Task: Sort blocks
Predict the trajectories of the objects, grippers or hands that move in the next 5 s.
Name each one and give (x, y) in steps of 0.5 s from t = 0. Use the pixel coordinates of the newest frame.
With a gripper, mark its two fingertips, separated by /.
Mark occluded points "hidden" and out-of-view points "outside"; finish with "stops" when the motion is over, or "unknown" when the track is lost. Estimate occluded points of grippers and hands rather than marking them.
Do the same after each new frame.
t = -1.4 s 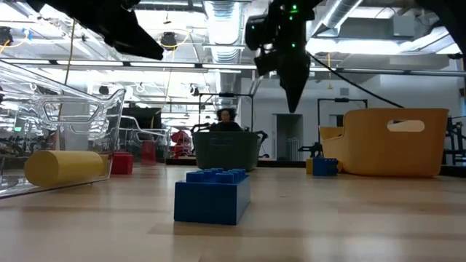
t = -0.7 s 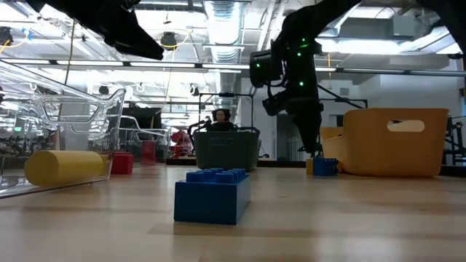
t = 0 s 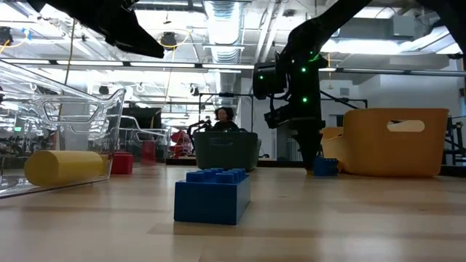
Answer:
yellow cube block: (313, 166) (278, 126) (242, 85) (197, 51) (114, 43) (55, 117) (38, 169) stops
robot's left gripper: (164, 55)/(164, 51) (165, 52)/(166, 48) (166, 51)/(166, 47) (154, 25)/(151, 17) (137, 9)/outside (136, 10)/outside (145, 14)/(138, 2) (155, 68)/(154, 66) (150, 105)/(144, 103) (130, 144)/(122, 145) (123, 156)/(114, 160)
robot's right gripper: (310, 170)/(311, 166) (304, 155)/(304, 154) (248, 107)/(248, 110) (194, 22)/(193, 29) (105, 6)/(107, 15) (67, 30)/(76, 44) (150, 33)/(154, 43) (236, 44)/(236, 47) (268, 91)/(268, 92) (266, 102)/(267, 102) (266, 102)/(267, 102)

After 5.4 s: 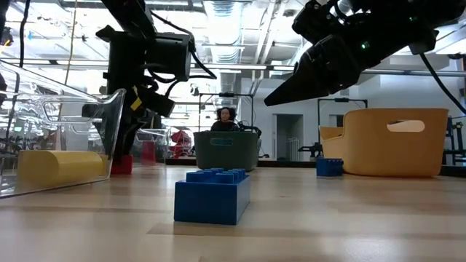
yellow cube block: (39, 170) (34, 170) (29, 170) stops
red block: (120, 164) (126, 136) (132, 109) (119, 111) (127, 156) stops
robot's left gripper: (123, 162)/(116, 166) (130, 161)/(125, 163) (158, 107)/(157, 109) (119, 107)/(120, 108) (114, 115)/(117, 118) (152, 87)/(138, 92) (119, 106)/(95, 110) (77, 115)/(48, 115) (76, 141)/(44, 141) (79, 140)/(50, 144) (84, 145)/(57, 150)

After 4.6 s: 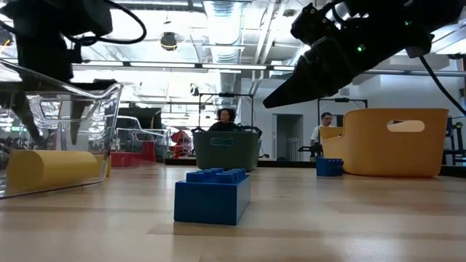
green block: hidden hidden hidden hidden hidden (159, 90) (176, 80) (205, 62) (234, 45) (245, 38) (251, 49)
robot's left gripper: (76, 144)/(46, 147) (86, 144)/(60, 149) (96, 156)/(53, 163) (89, 172)/(52, 176) (87, 168)/(68, 171) (139, 118)/(127, 123) (189, 86)/(182, 83) (229, 84)/(223, 72) (252, 55)/(247, 41) (257, 43)/(253, 29) (257, 47)/(249, 24)
robot's right gripper: (265, 103)/(266, 104) (262, 101)/(264, 102) (263, 100)/(264, 102) (263, 100)/(265, 101) (264, 101)/(265, 102) (268, 108)/(268, 107) (260, 77)/(250, 58) (251, 60)/(241, 36) (249, 59)/(241, 37) (244, 54)/(239, 37) (243, 55)/(240, 43)

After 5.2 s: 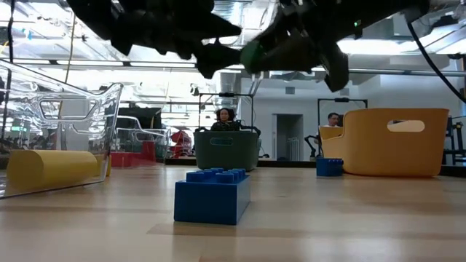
blue studded brick: (329, 167) (329, 167) (329, 167) (329, 167) (329, 167) (329, 167) (329, 167) (328, 167) (301, 149) hidden hidden
robot's left gripper: (248, 56)/(239, 32) (231, 67)/(230, 55) (227, 75)/(227, 65) (222, 84)/(220, 76) (220, 85)/(216, 74) (219, 87)/(216, 75) (214, 93)/(209, 81) (204, 101)/(195, 91) (205, 94)/(196, 86) (198, 96)/(189, 89) (194, 96)/(185, 89)
robot's right gripper: (250, 66)/(246, 55) (296, 100)/(297, 94) (344, 136)/(349, 133) (371, 154)/(377, 151) (371, 150)/(379, 144) (324, 107)/(323, 102) (341, 146)/(322, 141) (338, 168)/(319, 163) (311, 158)/(307, 157) (227, 88)/(227, 89) (227, 135)/(229, 134)

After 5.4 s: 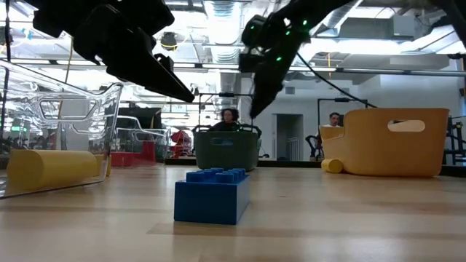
yellow cube block: (26, 170) (26, 170) (25, 170) (18, 170) (9, 170) hidden hidden hidden hidden hidden hidden
yellow cylinder block: (60, 167) (60, 167) (59, 167) (49, 167) (28, 166) (9, 165) stops
clear plastic bin: (53, 132) (53, 132) (53, 132) (45, 132) (34, 132) stops
robot's left gripper: (193, 97)/(183, 92) (194, 97)/(183, 92) (191, 100)/(176, 97) (188, 102)/(172, 99) (181, 111)/(162, 107) (181, 109)/(162, 106) (179, 100)/(159, 94) (168, 86)/(147, 76) (165, 90)/(144, 81) (160, 90)/(138, 84) (161, 90)/(140, 84)
robot's right gripper: (247, 115)/(249, 117) (307, 134)/(300, 135) (330, 163)/(319, 160) (329, 161)/(320, 156) (334, 165)/(322, 161) (325, 167)/(317, 163) (314, 170)/(312, 166) (306, 171)/(306, 171) (323, 159)/(315, 158) (320, 161)/(313, 156) (316, 145)/(324, 138)

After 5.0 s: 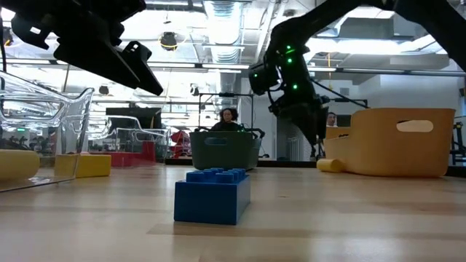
yellow cylinder block: (331, 165) (329, 165) (330, 165) (324, 166) (317, 166) (299, 149) (280, 131) (238, 65) (190, 19) (154, 14) (118, 12)
robot's left gripper: (161, 90)/(140, 84) (164, 86)/(142, 81) (163, 87)/(141, 82) (163, 88)/(140, 83) (161, 87)/(137, 82) (158, 81)/(134, 73) (157, 82)/(135, 73) (171, 79)/(161, 66) (188, 49)/(181, 31) (190, 40)/(187, 34) (153, 35)/(147, 25)
robot's right gripper: (316, 145)/(324, 138) (328, 154)/(327, 144) (326, 161)/(328, 153) (324, 162)/(327, 154) (319, 174)/(319, 166) (312, 178)/(311, 171) (296, 161)/(295, 159) (219, 53)/(219, 57) outside/(188, 5) outside/(171, 1) outside/(218, 14)

